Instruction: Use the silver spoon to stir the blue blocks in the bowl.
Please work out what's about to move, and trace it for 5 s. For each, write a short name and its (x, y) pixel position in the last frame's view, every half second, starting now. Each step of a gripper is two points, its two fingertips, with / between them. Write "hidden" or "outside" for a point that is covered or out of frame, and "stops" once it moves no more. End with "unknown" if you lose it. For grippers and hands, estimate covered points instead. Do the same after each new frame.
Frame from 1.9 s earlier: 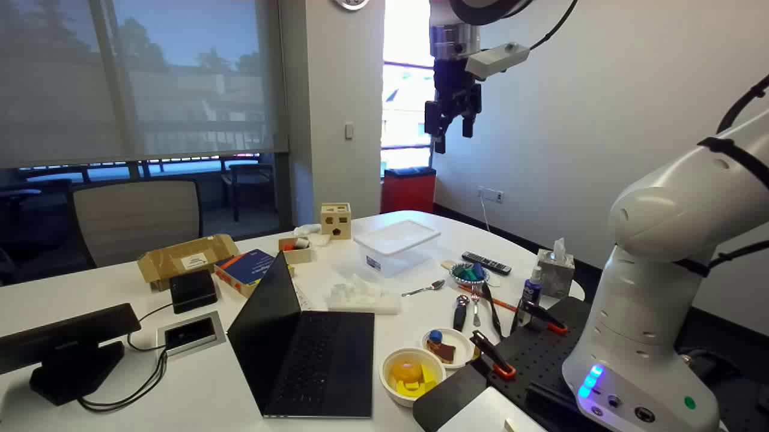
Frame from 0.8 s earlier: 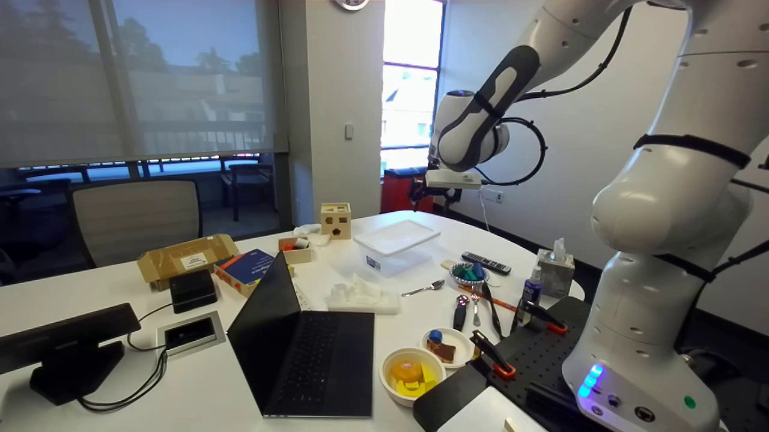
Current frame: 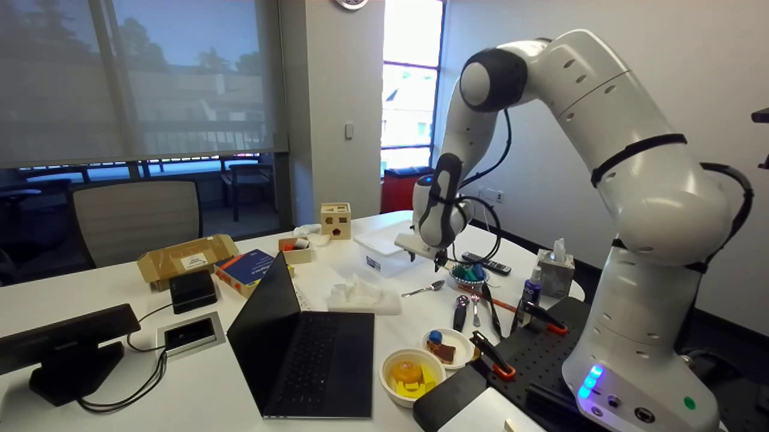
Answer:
silver spoon: (427, 288) (427, 288) (427, 288) (427, 288) (427, 288) (424, 286) (422, 283) (416, 267) (417, 252) (433, 248) (452, 249)
gripper: (436, 269)/(414, 260) (429, 293)/(411, 280) (430, 290)/(413, 277) (428, 289)/(411, 278) (428, 291)/(412, 282) (421, 288)/(415, 285) (419, 285)/(418, 285) (420, 270)/(418, 269) (411, 250)/(410, 248) (433, 254)/(432, 252) (454, 251)/(453, 249)

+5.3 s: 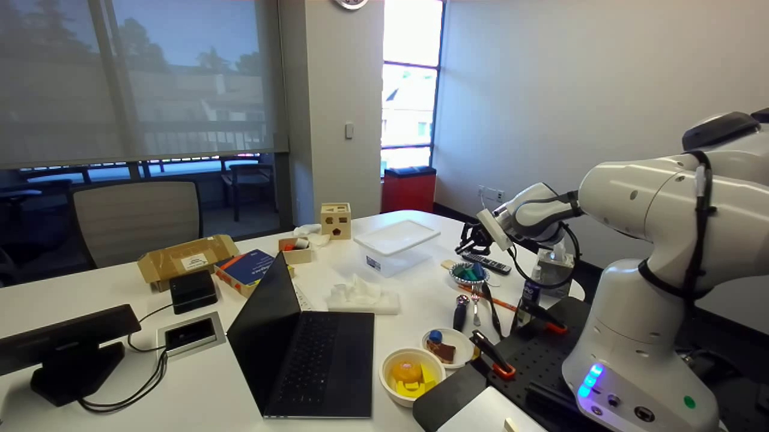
silver spoon: (465, 250) (462, 251) (459, 252) (462, 261) (466, 268) stops
gripper: (458, 253)/(457, 252) (463, 254)/(462, 253) (452, 256)/(452, 255) (455, 264)/(454, 263) (458, 272)/(457, 271) (463, 265)/(462, 263) (458, 259)/(457, 258) (464, 272)/(463, 270) (470, 272)/(469, 271) (464, 264)/(463, 263) (463, 263)/(462, 261)

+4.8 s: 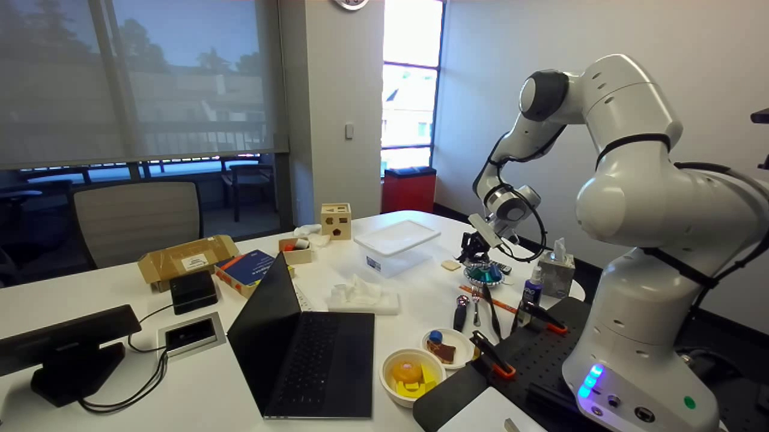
silver spoon: (467, 260) (472, 266) (477, 271) (471, 270) (468, 267) (465, 264) (470, 268) (477, 276) (473, 274) (467, 263) (456, 262)
gripper: (462, 263)/(461, 261) (467, 269)/(466, 267) (474, 277)/(473, 276) (469, 277)/(467, 275) (465, 269)/(463, 267) (462, 265)/(461, 263) (466, 272)/(465, 270) (475, 283)/(474, 282) (474, 280)/(472, 279) (466, 268)/(465, 267) (460, 262)/(458, 261)

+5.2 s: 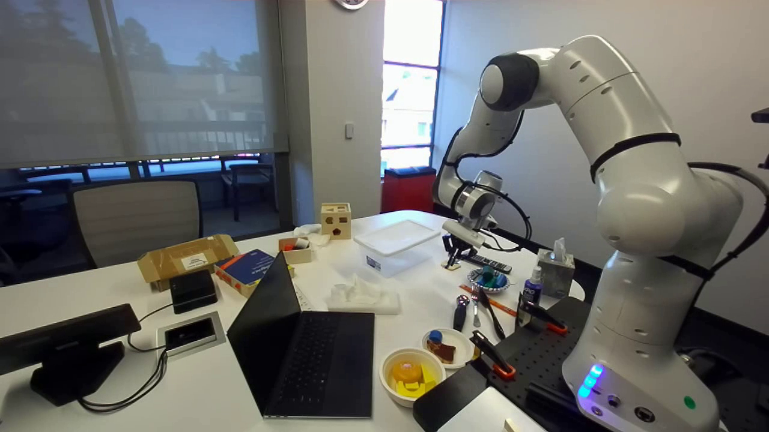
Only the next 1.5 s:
silver spoon: (452, 262) (446, 277) (445, 284) (443, 288)
gripper: (453, 265)/(452, 264) (449, 279)/(447, 279) (450, 283)/(445, 281) (453, 275)/(435, 270)

